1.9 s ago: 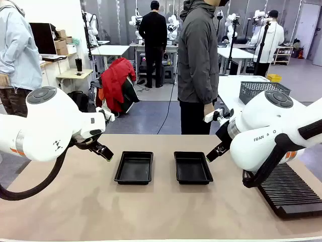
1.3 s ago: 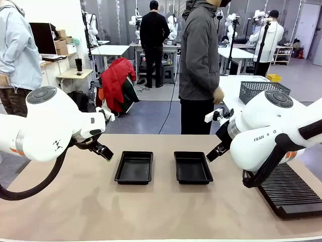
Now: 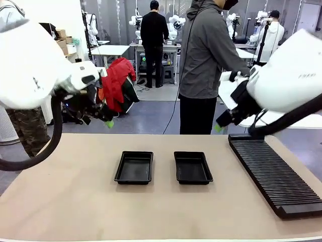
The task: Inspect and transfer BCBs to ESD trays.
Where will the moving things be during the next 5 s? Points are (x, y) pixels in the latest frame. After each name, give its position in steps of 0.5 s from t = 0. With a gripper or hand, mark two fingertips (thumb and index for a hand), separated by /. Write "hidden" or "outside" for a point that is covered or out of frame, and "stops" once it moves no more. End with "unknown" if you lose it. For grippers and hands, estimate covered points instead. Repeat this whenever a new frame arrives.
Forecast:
green circuit board: hidden hidden (256, 51) (256, 53) (255, 62) stops
hand on the left: outside (272, 61)/(274, 64) (263, 53)/(265, 58) (259, 50)/(261, 55) (248, 60)/(249, 65) (246, 62)/(247, 66) (251, 61)/(251, 64) (254, 58)/(255, 62) stops
hand on the right: outside outside (253, 49)/(257, 48) (253, 50)/(259, 48) (251, 60)/(261, 55) (249, 61)/(259, 58) (249, 59)/(253, 61) (248, 56)/(253, 56) stops
robot's left gripper: (111, 126)/(90, 122) (101, 102)/(78, 107) (93, 92)/(69, 104) (84, 83)/(61, 103) (84, 81)/(62, 101) (84, 81)/(62, 101) (84, 73)/(61, 93) (78, 69)/(52, 87) (78, 68)/(51, 85) (80, 70)/(52, 86) (81, 71)/(52, 86)
robot's right gripper: (234, 124)/(217, 130) (253, 112)/(235, 110) (276, 111)/(257, 100) (289, 107)/(271, 90) (293, 104)/(278, 85) (294, 104)/(278, 85) (299, 92)/(282, 73) (308, 81)/(291, 61) (320, 76)/(301, 56) outside/(306, 56) outside/(306, 58)

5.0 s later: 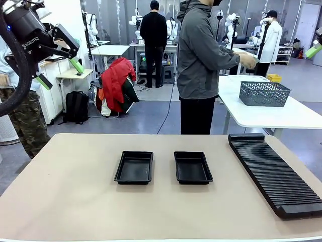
green circuit board: (254, 60) (257, 60) (260, 57) (258, 59) (257, 59) (255, 58) (243, 63) (221, 79) (240, 103) (261, 131) (266, 153)
hand on the left: (254, 59)/(256, 63) (257, 60)/(259, 64) (259, 57)/(260, 62) (258, 59)/(259, 63) (258, 59)/(258, 64) (256, 58)/(256, 63) (240, 58)/(244, 65) (218, 72)/(217, 83) (184, 102)/(181, 108) (160, 122)/(156, 125) (156, 123)/(153, 126)
hand on the right: (246, 55)/(251, 57) (243, 55)/(249, 57) outside outside outside outside (238, 54)/(243, 54) (220, 74)/(225, 76) (242, 97)/(247, 99) (264, 126)/(270, 127) (263, 142)/(270, 142)
robot's left gripper: (81, 71)/(52, 86) (80, 68)/(50, 80) (83, 64)/(53, 74) (85, 65)/(56, 73) (85, 65)/(56, 73) (85, 64)/(55, 73) (68, 40)/(40, 52) (60, 34)/(34, 50) stops

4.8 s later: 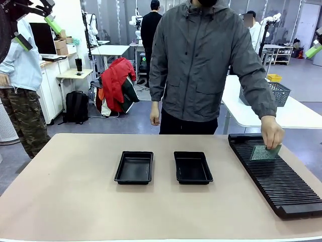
hand on the left: (157, 123)/(154, 126) (155, 124)/(152, 127) (152, 125)/(149, 128) (158, 126)/(155, 129) (166, 126)/(164, 131) (204, 106)/(202, 111) (248, 81)/(247, 86) (257, 86)/(259, 89) (264, 87)/(268, 89) (268, 84)/(272, 83) (269, 78)/(273, 77)
hand on the right: (268, 148)/(274, 148) (256, 133)/(263, 134) (244, 118)/(251, 119) (230, 112)/(235, 114) (214, 109)/(216, 111) outside outside outside outside outside outside
robot's right gripper: outside/(306, 57) outside/(306, 57) outside/(306, 57) outside/(307, 60) outside/(308, 92) (300, 101)/(300, 115) (293, 117)/(304, 131) (285, 127)/(299, 141) (274, 138)/(286, 152) (263, 144)/(275, 157) (260, 146)/(271, 158)

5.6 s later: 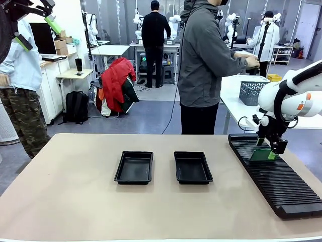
green circuit board: (265, 155) (265, 155) (265, 155) (265, 155) (265, 155) (267, 154) (277, 140) (293, 118) (301, 102) (304, 94) (303, 95)
green circuit board: (254, 67) (255, 65) (256, 64) (253, 62) stops
hand on the left: (258, 62)/(259, 66) (260, 60)/(261, 65) (250, 68)/(250, 73) (248, 66)/(247, 71) (248, 64)/(247, 70) (249, 62)/(248, 67) (250, 61)/(249, 65) stops
hand on the right: (249, 58)/(255, 58) (252, 58)/(259, 57) (250, 64)/(262, 58) (249, 62)/(261, 56) (249, 60)/(258, 58) (247, 58)/(253, 59) (245, 56)/(249, 58) outside outside (241, 56)/(246, 57) outside
robot's right gripper: (259, 146)/(270, 158) (260, 146)/(270, 157) (263, 148)/(269, 157) (265, 152)/(269, 157) (267, 156)/(268, 157) (268, 155)/(269, 155) (276, 142)/(276, 142) (294, 116)/(295, 117) (305, 97)/(306, 97) (306, 93)/(306, 94) (306, 93)/(306, 94)

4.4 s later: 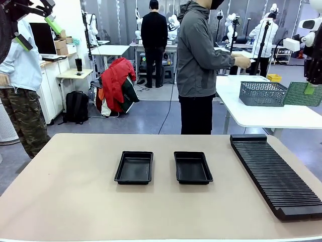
green circuit board: (304, 94) (303, 94) (302, 95) (292, 96) (246, 102) (202, 117) (168, 134) (143, 146) (133, 155) (131, 160) (131, 164)
hand on the left: (250, 60)/(250, 65) (251, 61)/(250, 65) (251, 61)/(251, 66) (252, 61)/(252, 66) (253, 59)/(253, 64) outside outside outside outside (242, 63)/(241, 67) outside
robot's right gripper: (306, 93)/(306, 94) (306, 93)/(306, 94) (306, 93)/(306, 94) (298, 94)/(298, 95) (247, 100)/(247, 100) (203, 116)/(203, 116) (169, 133)/(169, 133) (145, 144)/(144, 144) (135, 154)/(134, 154) (133, 159)/(133, 158) (134, 162)/(133, 162)

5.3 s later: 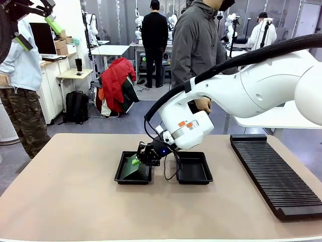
hand on the left: (210, 105)/(209, 112) (203, 111)/(200, 116) (201, 110)/(198, 116) outside outside outside outside outside outside outside outside
robot's left gripper: (59, 33)/(33, 49) (59, 33)/(33, 49) (59, 33)/(33, 49) (59, 33)/(33, 49) (59, 33)/(33, 49) (59, 33)/(33, 49) (59, 33)/(33, 49) (59, 33)/(33, 49) (59, 33)/(33, 49) (59, 33)/(33, 49) (72, 45)/(44, 60)
robot's right gripper: (134, 164)/(133, 164) (133, 164)/(133, 164) (134, 167)/(130, 164) (142, 165)/(128, 157) (157, 153)/(137, 148) (162, 150)/(140, 147) (162, 150)/(140, 147) (162, 150)/(140, 147) (162, 150)/(140, 147) (162, 150)/(140, 147) (163, 144)/(141, 140)

